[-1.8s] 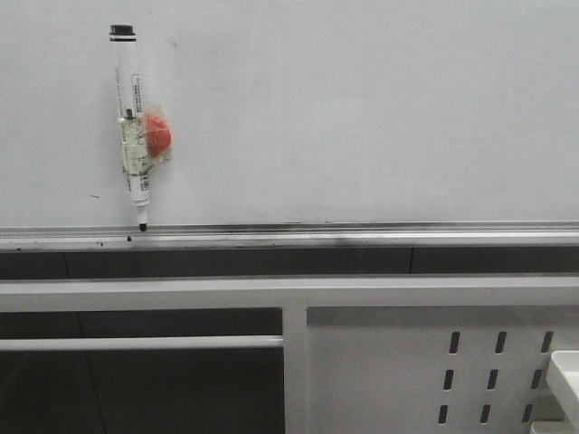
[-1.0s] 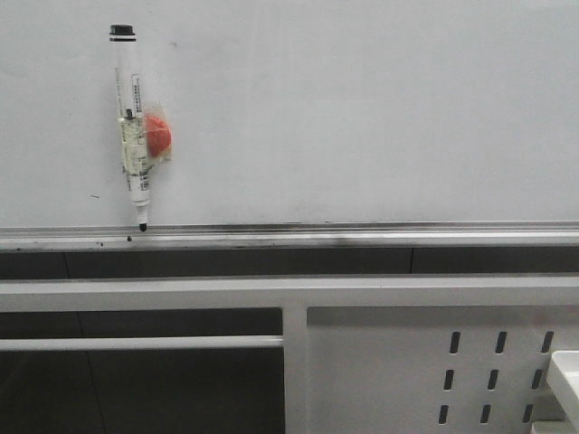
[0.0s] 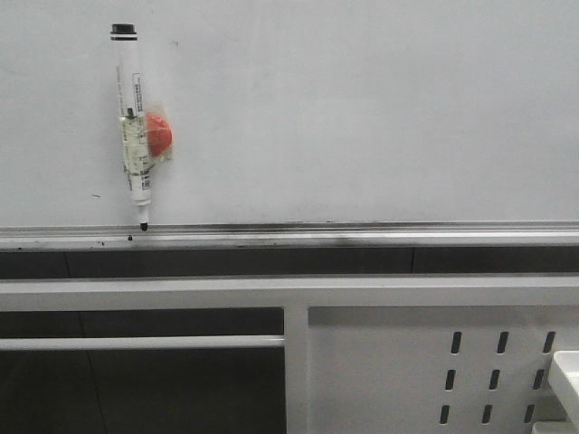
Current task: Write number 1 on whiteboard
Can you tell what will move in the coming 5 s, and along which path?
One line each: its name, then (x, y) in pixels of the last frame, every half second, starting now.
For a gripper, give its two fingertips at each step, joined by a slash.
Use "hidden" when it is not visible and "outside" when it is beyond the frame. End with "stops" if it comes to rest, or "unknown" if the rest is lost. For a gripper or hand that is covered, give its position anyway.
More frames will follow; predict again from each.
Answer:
white marker with taped red magnet: (137, 128) (137, 128) (137, 128) (137, 128) (137, 128) (147, 151) (220, 199) (248, 193) (228, 153) (209, 115) (253, 114)
left gripper: outside outside outside (69, 157)/(78, 131) (150, 213)/(173, 179) (165, 269)/(185, 215) (215, 292)/(207, 242) (224, 255)/(204, 215) (206, 217)/(186, 174) (190, 180)/(168, 134) outside
right gripper: outside outside outside outside outside outside (554, 36)/(568, 32) (406, 82)/(437, 67) (304, 101)/(338, 84) (209, 117)/(242, 100) (269, 109)/(284, 94)

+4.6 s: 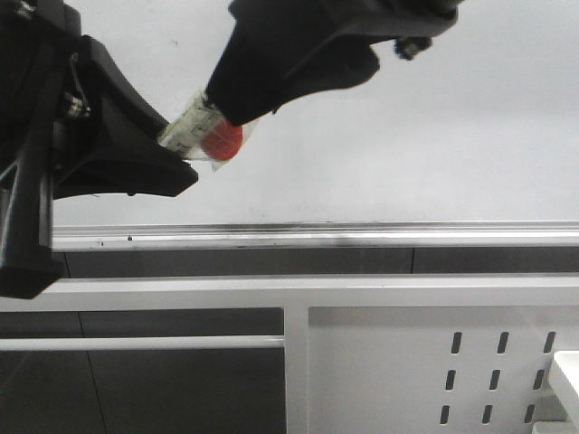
white marker with taped red magnet: (209, 114) (265, 114) (320, 115) (362, 96) (381, 50) (401, 4) (396, 9) (387, 14) (377, 110) (352, 118) (298, 103)
left gripper: (190, 180)/(168, 134) outside outside outside outside outside outside outside outside (41, 103)/(18, 50) (169, 161)/(147, 111)
right gripper: (222, 108)/(240, 92) (280, 109)/(295, 94) (339, 111)/(350, 96) (375, 112)/(384, 98) outside outside (422, 6)/(436, 2) (408, 11)/(420, 5) (390, 110)/(401, 99) (369, 114)/(379, 99) (316, 93)/(324, 78)

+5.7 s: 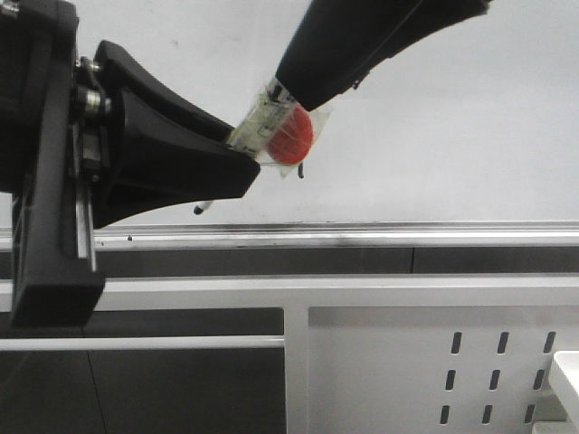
white marker with taped red magnet: (277, 103) (238, 78) (146, 93) (149, 99) (149, 84) stops
left gripper: (252, 177)/(232, 143) (232, 161)/(215, 146) (164, 151)/(149, 145) (172, 162)/(167, 148) (172, 152)/(176, 136) (162, 142)/(169, 129) (119, 138)/(89, 129) (100, 164)/(59, 154) (151, 66)/(124, 57) (153, 57)/(128, 36) outside
right gripper: (292, 94)/(302, 78) (315, 75)/(351, 52) outside outside outside outside outside outside outside outside outside

